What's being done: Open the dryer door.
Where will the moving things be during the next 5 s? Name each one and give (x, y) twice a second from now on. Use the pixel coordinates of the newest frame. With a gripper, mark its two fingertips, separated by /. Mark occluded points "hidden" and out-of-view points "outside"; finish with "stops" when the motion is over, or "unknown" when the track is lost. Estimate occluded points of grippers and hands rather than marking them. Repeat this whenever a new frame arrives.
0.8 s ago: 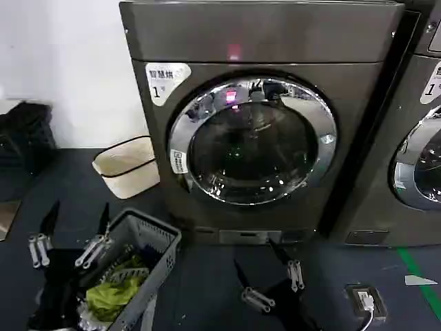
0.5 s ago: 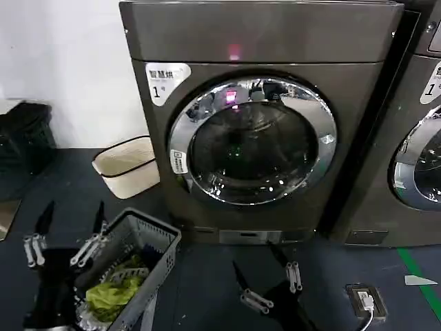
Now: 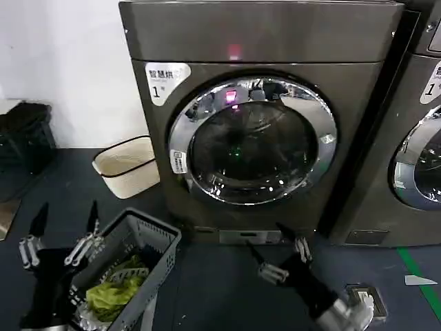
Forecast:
round glass dryer door with chrome rim: (253, 141) (253, 141) (253, 141) (253, 141) (253, 141) (252, 144) (252, 153) (257, 167) (266, 181) (273, 191) (273, 191)
left gripper: (47, 201)/(95, 200) (46, 202)/(94, 201) (45, 203)/(94, 202) (46, 205)/(94, 204) (47, 207)/(96, 207) (46, 209)/(92, 206) (37, 201)/(79, 197) (66, 194)/(101, 195) (123, 191)/(147, 201) (177, 197)/(192, 217) (219, 203)/(230, 231)
right gripper: (246, 241)/(276, 222) (223, 220)/(251, 200) (201, 199)/(225, 178) (184, 189)/(206, 167) (173, 184)/(192, 162) (170, 189)/(188, 167) (170, 210)/(187, 182) (189, 241)/(202, 206) (219, 275)/(225, 233) (254, 289)/(257, 246) (327, 242)/(341, 213)

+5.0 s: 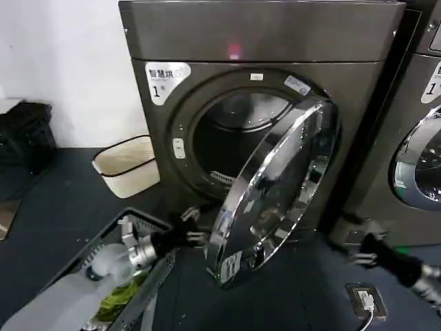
round glass dryer door with chrome rim: (273, 191) (312, 209) (345, 214) (377, 213) (405, 209) (418, 194) (418, 179) stops
left gripper: (219, 203)/(230, 231) (256, 218)/(272, 248) (302, 223)/(320, 255) (350, 225)/(371, 259) (391, 222)/(415, 255) (368, 196)/(391, 224) (369, 183)/(393, 211) (328, 178)/(352, 204) (269, 181)/(289, 205) (183, 212)/(198, 241) (123, 241)/(127, 265)

